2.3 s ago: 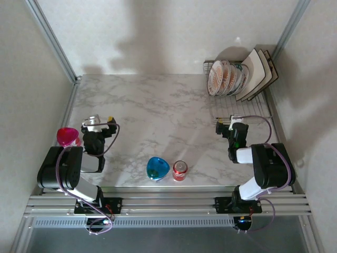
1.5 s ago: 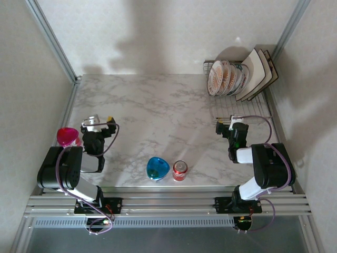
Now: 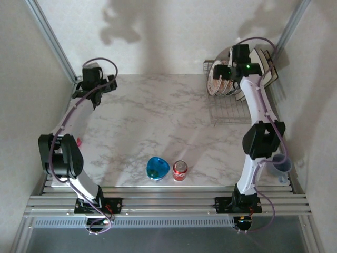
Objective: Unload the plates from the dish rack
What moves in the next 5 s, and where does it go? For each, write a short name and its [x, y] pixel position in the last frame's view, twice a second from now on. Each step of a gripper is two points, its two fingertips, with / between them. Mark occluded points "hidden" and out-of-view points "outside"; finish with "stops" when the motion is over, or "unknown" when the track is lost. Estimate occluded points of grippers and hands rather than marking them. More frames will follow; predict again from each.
white plate with orange sunburst: [215, 78] [215, 78] [215, 78] [215, 78] [216, 75] [215, 67] [206, 68] [187, 82] [174, 88] stops
robot's left gripper: [92, 85]/[111, 80] [103, 85]/[122, 84] [110, 91]/[128, 91] [110, 92]/[128, 93] [110, 94]/[128, 95] [110, 94]/[128, 95] [110, 96]/[129, 96] [111, 95]/[129, 96] [111, 94]/[130, 95] [113, 94]/[131, 95] [129, 92]/[142, 91]
robot's right gripper: [218, 74]/[237, 76] [211, 71]/[225, 71] [213, 72]/[223, 72] [219, 73]/[221, 73] [219, 73]/[220, 73] [221, 61]/[222, 61] [219, 65]/[220, 65] [196, 84]/[197, 84] [185, 90]/[186, 90] stops

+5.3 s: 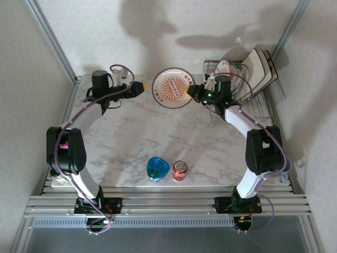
white plate with orange sunburst: [174, 88] [171, 89] [168, 89] [167, 89] [158, 86] [139, 84] [119, 85] [99, 87] [96, 90] [96, 94] [97, 98]
robot's left gripper: [139, 89]/[147, 87] [149, 94]/[154, 92] [154, 96]/[156, 95] [154, 94]/[155, 93] [151, 90]/[151, 89] [121, 91]/[121, 91] [96, 93]/[96, 92] [91, 96]/[91, 96] [94, 98]/[94, 98] [97, 107]/[97, 106] [96, 109]/[96, 102]
robot's right gripper: [186, 90]/[186, 91] [182, 93]/[183, 94] [179, 91]/[180, 92] [177, 90]/[178, 91] [177, 79]/[190, 84] [211, 77]/[232, 76] [220, 88]/[240, 87] [219, 89]/[239, 88] stops

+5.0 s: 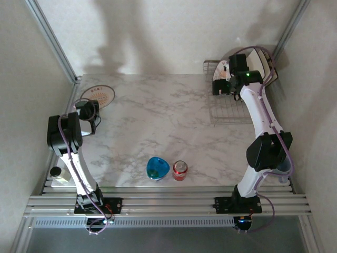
robot's left gripper: [96, 109]/[96, 103] [95, 110]/[94, 96] [94, 109]/[94, 94] [95, 112]/[96, 97] [91, 107]/[98, 92] [90, 72]/[110, 67] [107, 88]/[125, 90] [110, 98]/[128, 99] stops
robot's right gripper: [217, 90]/[237, 89] [217, 90]/[237, 90] [218, 92]/[238, 91] [218, 92]/[238, 91] [219, 90]/[238, 90] [217, 77]/[237, 76] [216, 79]/[232, 78] [217, 80]/[230, 79] [220, 76]/[230, 75] [226, 76]/[228, 77] [225, 76]/[227, 76]

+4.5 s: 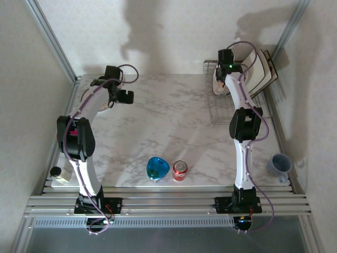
white plate with orange sunburst: [222, 78] [224, 73] [226, 69] [224, 66] [209, 80] [189, 90] [186, 86] [183, 87] [175, 88] [172, 88] [151, 82]
robot's left gripper: [112, 98]/[129, 99] [112, 98]/[130, 99] [112, 97]/[130, 99] [112, 97]/[130, 98] [113, 96]/[131, 98] [114, 96]/[131, 98] [126, 95]/[142, 96] [152, 90]/[159, 89] [161, 93]/[162, 92] [161, 93]/[161, 93] [144, 88]/[144, 88]
robot's right gripper: [226, 76]/[228, 76] [225, 76]/[227, 76] [228, 72]/[229, 72] [233, 61]/[234, 61] [216, 83]/[217, 83] [199, 94]/[200, 95] [198, 91]/[198, 92] [194, 93]/[194, 93] [184, 92]/[185, 93] [180, 89]/[186, 93] [189, 80]/[204, 84]

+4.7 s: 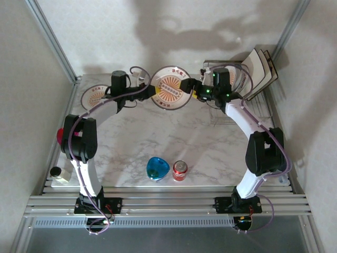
white plate with orange sunburst: [172, 88] [138, 77] [117, 82] [96, 86] [94, 91] [97, 95] stops
robot's left gripper: [159, 92]/[159, 91] [129, 87]/[129, 86] [101, 94]/[101, 93] [93, 98]/[93, 97] [93, 102]/[93, 101] [96, 106]/[96, 105] stops
robot's right gripper: [179, 86]/[189, 92] [201, 76]/[220, 78] [223, 86]/[243, 85] [222, 94]/[242, 93] stops

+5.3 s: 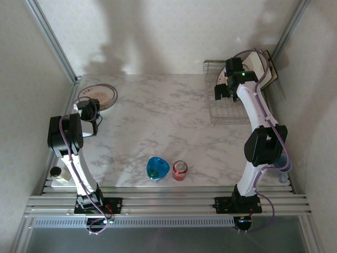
robot's left gripper: [95, 105]/[95, 101] [95, 104]/[96, 94] [94, 107]/[98, 95] [91, 107]/[100, 94] [91, 106]/[103, 94] [92, 112]/[105, 101] [91, 114]/[105, 104] [94, 100]/[111, 93] [101, 84]/[120, 82] [104, 89]/[122, 87] [104, 89]/[122, 88]
robot's right gripper: [221, 96]/[241, 94] [221, 95]/[240, 94] [220, 95]/[239, 94] [219, 95]/[238, 93] [219, 95]/[238, 93] [219, 95]/[238, 94] [218, 96]/[238, 95] [218, 88]/[238, 86] [220, 81]/[238, 81] [224, 79]/[239, 79] [224, 79]/[235, 79]

